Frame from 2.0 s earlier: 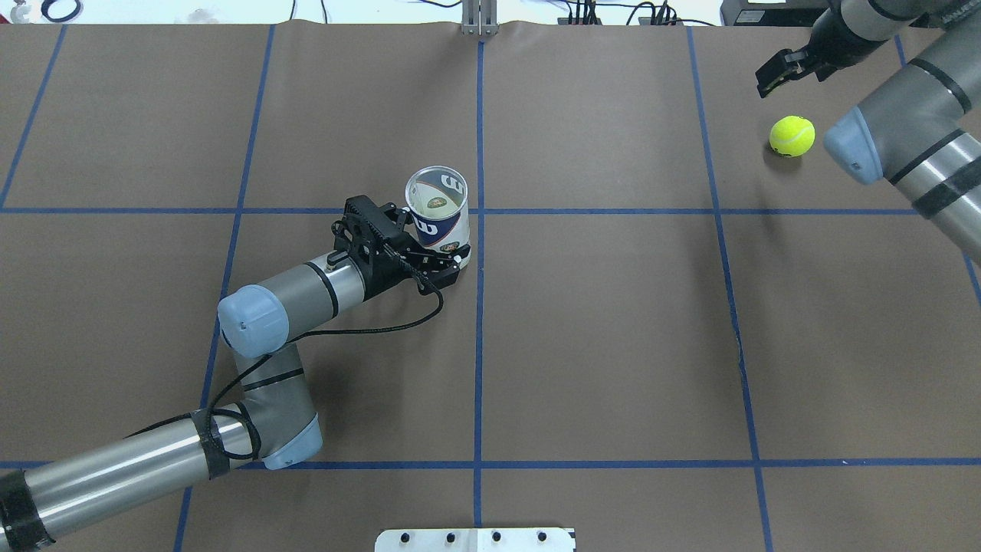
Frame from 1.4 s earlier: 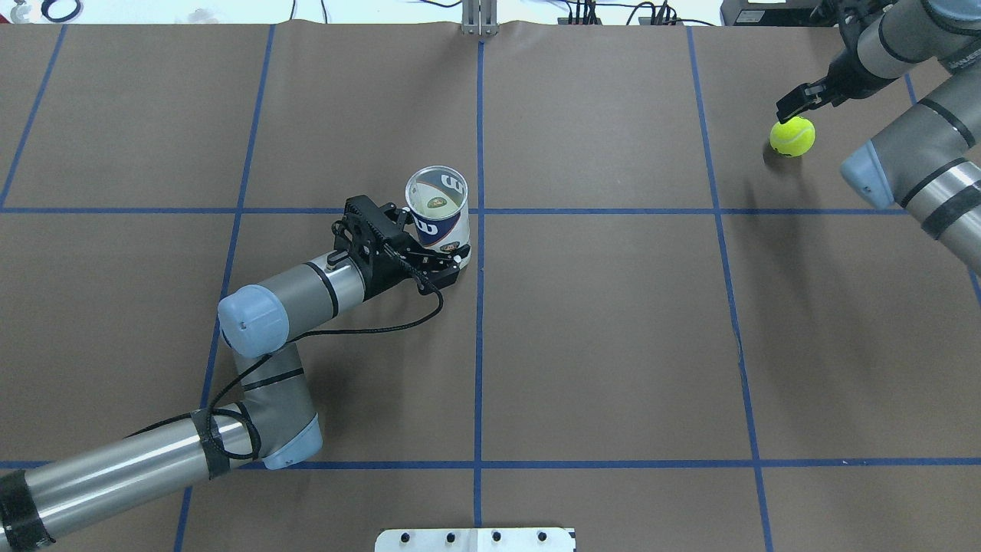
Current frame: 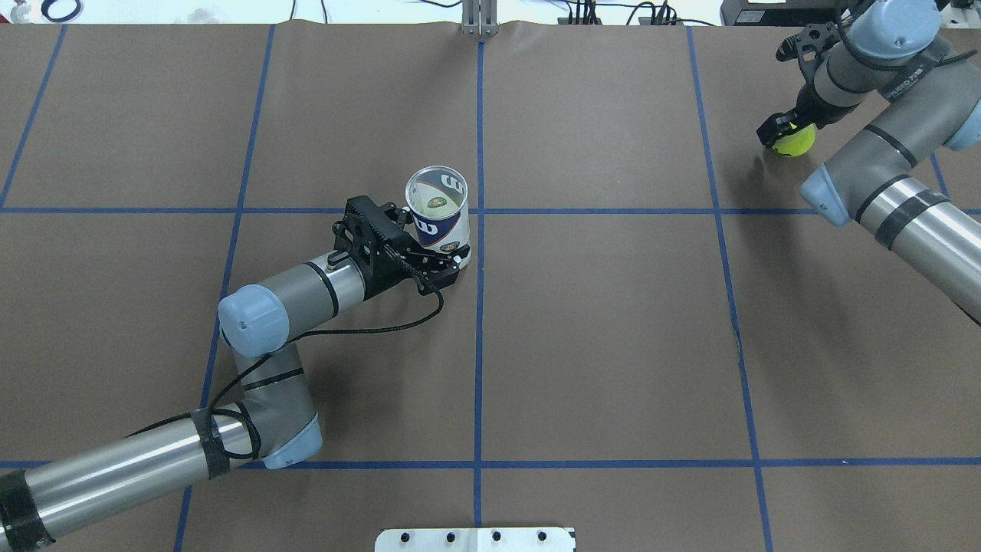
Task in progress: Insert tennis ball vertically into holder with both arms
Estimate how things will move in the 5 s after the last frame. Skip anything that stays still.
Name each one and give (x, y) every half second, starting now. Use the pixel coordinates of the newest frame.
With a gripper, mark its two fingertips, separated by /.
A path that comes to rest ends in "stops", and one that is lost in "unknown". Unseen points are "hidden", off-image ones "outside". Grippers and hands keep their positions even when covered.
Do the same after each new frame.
yellow tennis ball: (792, 136) (795, 136) (795, 118) (691, 60) (541, 70) (484, 104) (434, 137) (433, 159) (433, 177) (437, 189) (436, 189)
robot's right gripper: (769, 144)/(817, 126) (772, 145)/(810, 130) (772, 112)/(807, 98) (657, 54)/(695, 56) (509, 59)/(551, 71) (424, 82)/(473, 97) (408, 133)/(459, 145) (406, 158)/(456, 168) (401, 165)/(462, 176) stops

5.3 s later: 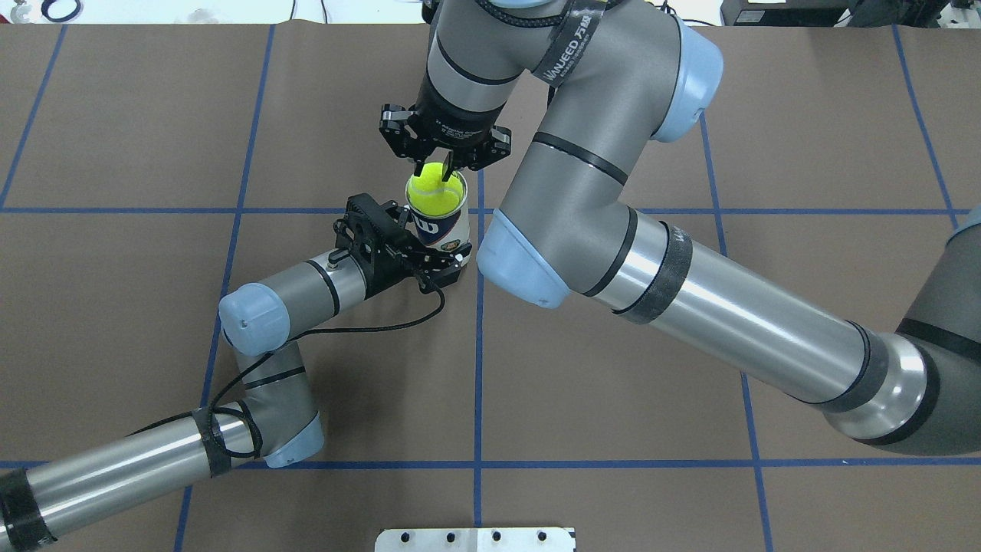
yellow tennis ball: (435, 190) (437, 202) (439, 215) (440, 222) stops
robot's left gripper: (432, 209)/(470, 247) (432, 210)/(469, 247) (431, 210)/(469, 247) (431, 209)/(469, 247) (431, 209)/(468, 246) (405, 217)/(441, 256) (346, 244)/(381, 286) (265, 197)/(303, 237) (164, 113)/(213, 133) (35, 63)/(93, 73) outside
robot's right gripper: (417, 171)/(447, 176) (437, 179)/(437, 179) (441, 196)/(441, 196) (424, 188)/(452, 192) (405, 161)/(476, 175) (412, 142)/(486, 159) (445, 118)/(518, 139) (530, 100)/(600, 124) (648, 106)/(712, 120) (794, 112)/(857, 107) (978, 124)/outside

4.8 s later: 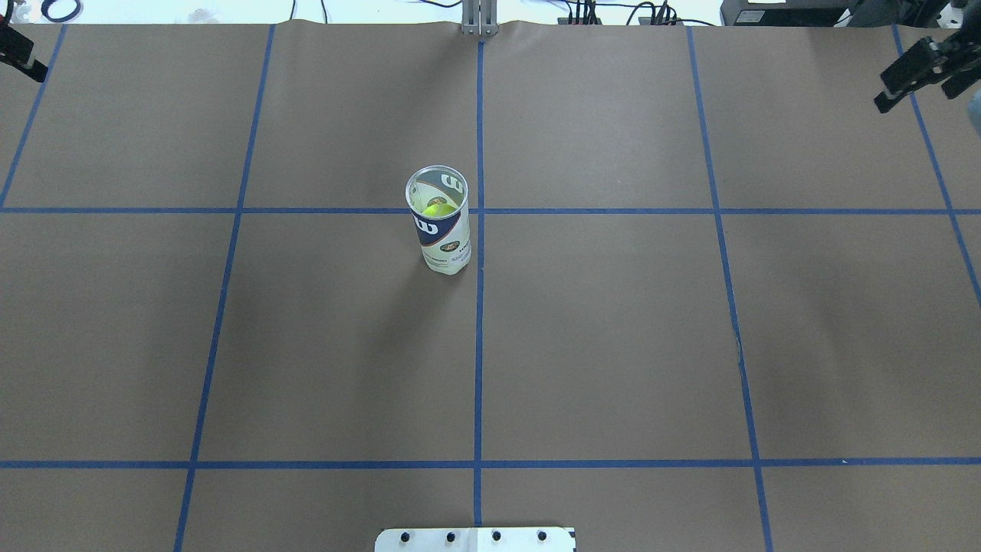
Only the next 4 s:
robot's left gripper: outside/(38, 78) outside outside outside outside stops
robot's right gripper: (888, 111)/(950, 98) outside outside outside outside outside outside stops

